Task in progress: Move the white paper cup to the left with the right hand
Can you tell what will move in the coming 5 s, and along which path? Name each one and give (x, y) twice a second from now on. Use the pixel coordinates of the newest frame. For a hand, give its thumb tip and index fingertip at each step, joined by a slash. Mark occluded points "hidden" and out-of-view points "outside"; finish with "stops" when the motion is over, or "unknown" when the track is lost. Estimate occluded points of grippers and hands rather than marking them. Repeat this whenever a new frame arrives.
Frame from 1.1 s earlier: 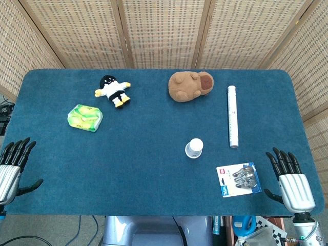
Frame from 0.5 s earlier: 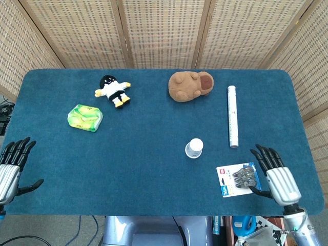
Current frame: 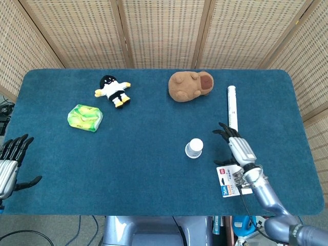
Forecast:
white paper cup: (194, 148) (194, 148) (194, 148) (194, 148) (192, 147) (189, 147) (189, 149) (189, 148) (179, 143) (171, 146) (171, 150)
right robot hand: (214, 161)/(213, 132) (201, 155)/(199, 131) (198, 153)/(197, 133) (197, 152)/(196, 136) (194, 152)/(194, 137) (191, 152)/(191, 136) (191, 156)/(188, 140) (191, 153)/(190, 138) (183, 150)/(181, 133) (173, 151)/(170, 135) (172, 156)/(167, 140)

